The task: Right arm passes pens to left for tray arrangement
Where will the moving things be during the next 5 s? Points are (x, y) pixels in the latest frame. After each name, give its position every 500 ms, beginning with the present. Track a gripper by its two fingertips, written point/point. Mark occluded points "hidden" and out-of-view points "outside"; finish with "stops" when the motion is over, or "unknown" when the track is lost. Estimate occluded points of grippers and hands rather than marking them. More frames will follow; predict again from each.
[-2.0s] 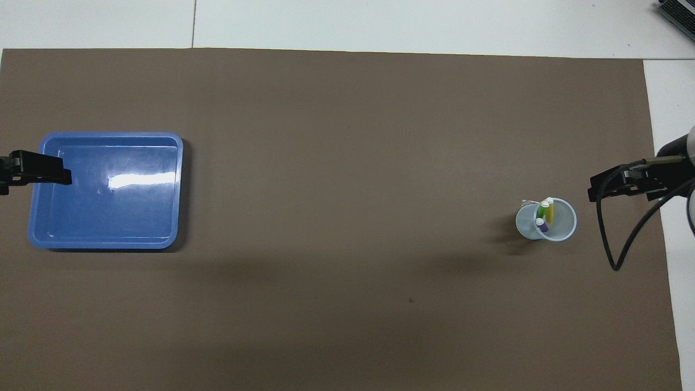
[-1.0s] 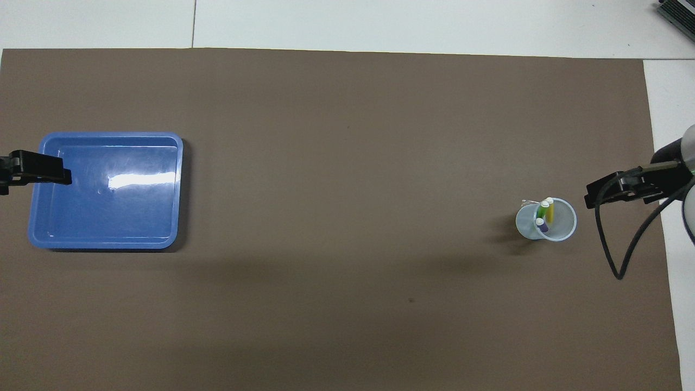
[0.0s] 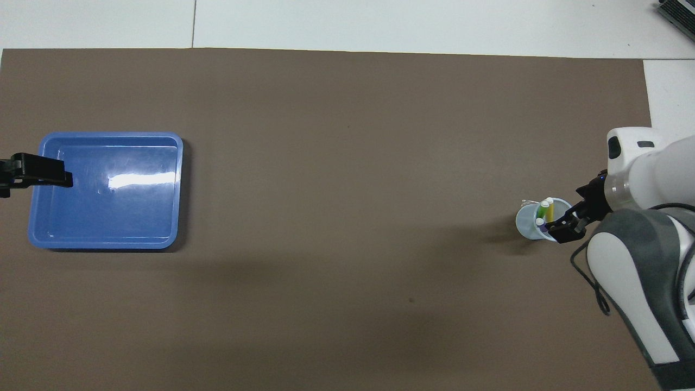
purple pen: (542, 225) hidden hidden hidden hidden (542, 225) (542, 225) (542, 225) (554, 223) (592, 214) (517, 224)
robot's left gripper: (65, 179)/(6, 189) (65, 181)/(5, 191) (88, 193)/(31, 206) (152, 212)/(109, 238) (202, 217)/(175, 260) (232, 225)/(215, 272) (246, 219)/(238, 266) (260, 213)/(256, 261) (258, 210)/(256, 259) (256, 205)/(255, 255) (252, 191)/(257, 243)
robot's right gripper: (581, 193)/(552, 227) (535, 214)/(520, 236) (536, 218)/(522, 237) (535, 212)/(522, 229) (534, 215)/(521, 232) (545, 215)/(532, 232) (544, 217)/(534, 230) (542, 218)/(536, 227) (555, 213)/(551, 220) (598, 199)/(593, 206) (535, 206)/(528, 211)

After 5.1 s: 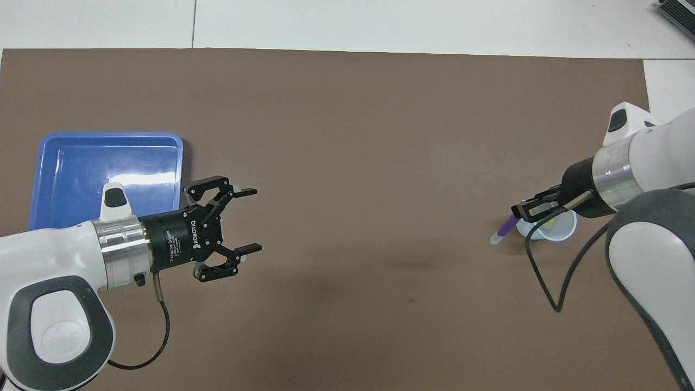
purple pen: (509, 225) (424, 216) (349, 211) (330, 215) (330, 215) (329, 214) (329, 216) (331, 222) (331, 229) (288, 241) (216, 250)
robot's left gripper: (253, 191)/(258, 242) (251, 183)/(260, 236) (281, 181)/(297, 232) (300, 192)/(315, 244) (315, 198)/(330, 244) (327, 203)/(341, 247) (330, 209)/(337, 229) (330, 210)/(334, 220) (341, 219)/(344, 229) (300, 232)/(297, 241) (221, 245)/(213, 251)
robot's right gripper: (527, 208)/(519, 212) (448, 202)/(440, 199) (373, 205)/(365, 200) (354, 211)/(346, 206) (354, 211)/(347, 206) (351, 211)/(344, 205) (352, 213)/(345, 208) (353, 216)/(346, 211) (367, 228)/(339, 208) (455, 240)/(410, 238) (533, 220)/(493, 241)

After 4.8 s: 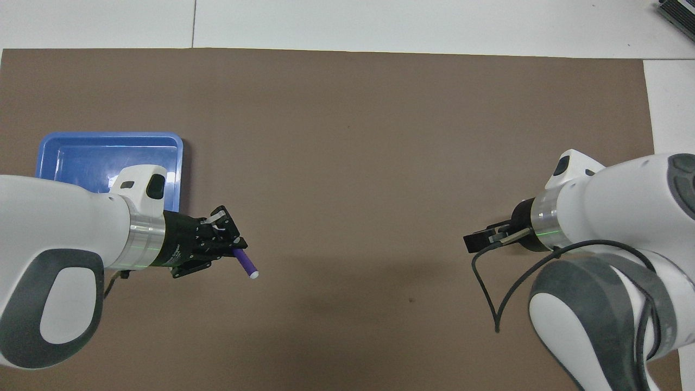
purple pen: (240, 253) (164, 243) (135, 236) (138, 218) (147, 206) (152, 199) (150, 197) (145, 197) (133, 197) (127, 197) (123, 197)
robot's left gripper: (244, 242)/(238, 249) (172, 241)/(162, 244) (141, 237)/(132, 237) (145, 218)/(136, 219) (152, 205)/(144, 205) (157, 197)/(150, 197) (158, 195)/(150, 195) (161, 193)/(135, 194) (164, 192)/(127, 194) (157, 185)/(117, 187) (157, 180)/(116, 186)
robot's right gripper: (511, 227)/(467, 242) (541, 213)/(506, 238) (548, 201)/(518, 227) (546, 199)/(516, 226) (551, 199)/(521, 226) (557, 196)/(529, 225) (561, 195)/(533, 224) (557, 190)/(532, 214) (553, 194)/(533, 214) (559, 194)/(539, 214) (554, 198)/(544, 207)

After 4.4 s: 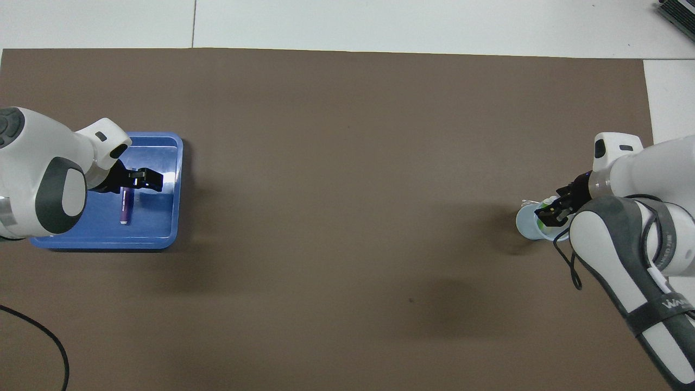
yellow pen: (551, 213) (550, 215) (550, 217) (551, 218) (552, 220) (566, 222) (520, 224) (456, 225) (372, 218) (324, 210) (318, 210)
robot's left gripper: (158, 186)/(119, 188) (156, 179)/(116, 185) (165, 183)/(126, 197) (186, 172)/(153, 202) (216, 169)/(187, 212) (233, 169)/(217, 222) (236, 173)/(225, 230) (239, 164)/(238, 218) (272, 168)/(274, 224) (293, 180)/(300, 236) (311, 193)/(318, 241)
robot's right gripper: (559, 194)/(539, 213) (554, 197)/(542, 209) (554, 200)/(544, 209) (555, 202)/(546, 210) (555, 208)/(549, 213) (572, 212)/(567, 218) (568, 213)/(562, 218) (469, 210)/(461, 211) (385, 211)/(378, 208) (344, 209)/(337, 204) (342, 209)/(336, 204)

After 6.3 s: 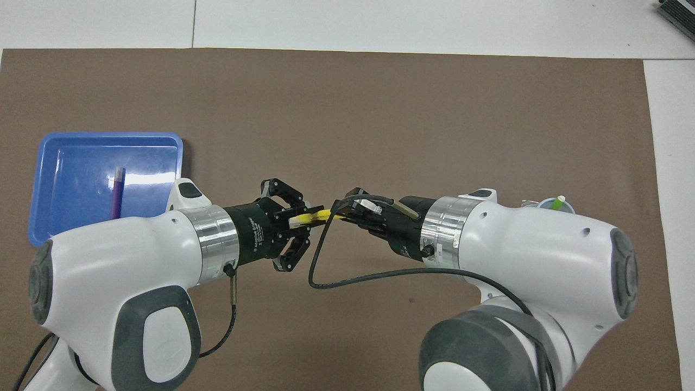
yellow pen: (318, 217) (316, 244) (248, 268) (140, 260) (75, 252) (63, 233) (69, 219) (78, 210) (82, 205) stops
robot's left gripper: (320, 208)/(322, 218) (318, 234)/(317, 244) (253, 258)/(245, 265) (138, 257)/(129, 259) (75, 252)/(65, 252) (67, 233)/(58, 232) (73, 217)/(64, 216) (81, 210)/(73, 209) (84, 204)/(77, 204) (87, 202)/(78, 201) (102, 198)/(64, 199)
robot's right gripper: (342, 213)/(335, 208) (378, 226)/(344, 206) (479, 236)/(433, 237) (571, 214)/(526, 229) (566, 200)/(532, 208) (574, 196)/(546, 205) (572, 200)/(551, 205) (567, 200)/(545, 203) (564, 199)/(553, 200) (565, 203)/(557, 204) (572, 206)/(563, 208)

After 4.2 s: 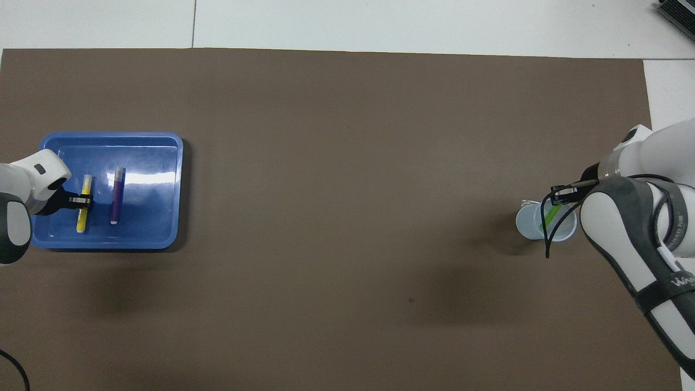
green pen: (553, 213) (561, 214) (540, 222) (464, 216) (385, 209) (309, 202) (271, 206) stops
robot's left gripper: (87, 203)/(79, 203) (96, 200)/(73, 200) (100, 193)/(59, 194) (136, 177)/(96, 189) (178, 165)/(145, 196) (211, 158)/(191, 203) (239, 148)/(231, 200) (259, 157)/(252, 209) (272, 172)/(265, 220) (273, 187)/(268, 220) (271, 202)/(269, 212)
robot's right gripper: (562, 199)/(554, 200) (572, 203)/(564, 204) (560, 208)/(551, 211) (484, 204)/(476, 202) (394, 193)/(387, 187) (333, 204)/(327, 197) (292, 214)/(286, 207) stops

